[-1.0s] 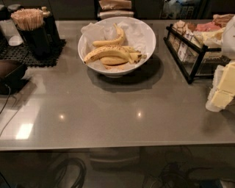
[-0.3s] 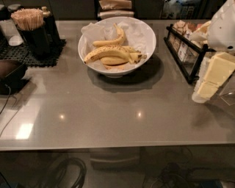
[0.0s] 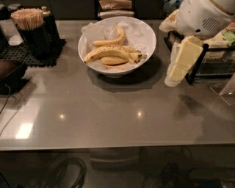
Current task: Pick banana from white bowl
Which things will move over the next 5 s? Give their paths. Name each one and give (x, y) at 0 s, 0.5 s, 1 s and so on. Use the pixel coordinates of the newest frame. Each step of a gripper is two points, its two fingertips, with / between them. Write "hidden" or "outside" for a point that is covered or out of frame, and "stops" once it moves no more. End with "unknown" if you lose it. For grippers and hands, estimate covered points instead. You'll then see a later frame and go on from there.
robot gripper: (170, 83)/(162, 28) (151, 74)/(140, 21) (142, 75)/(134, 25) (134, 74)/(128, 29) (139, 76)/(136, 33) (137, 72)/(134, 30) (135, 67)/(133, 28) (133, 65)/(131, 28) (132, 67)/(131, 31) (128, 65)/(129, 35) (126, 65)/(127, 33)

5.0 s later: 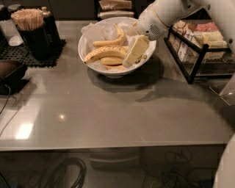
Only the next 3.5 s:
brown-spotted banana: (108, 52) (108, 52) (108, 52) (107, 53) (108, 53) (110, 51) (114, 47) (126, 53)
robot gripper: (126, 65)/(127, 33) (123, 64)/(124, 36) (121, 63)/(122, 42) (120, 61)/(121, 47) (120, 60)/(121, 48) (122, 57)/(123, 45) (126, 48)/(127, 36) (138, 55)/(137, 42)

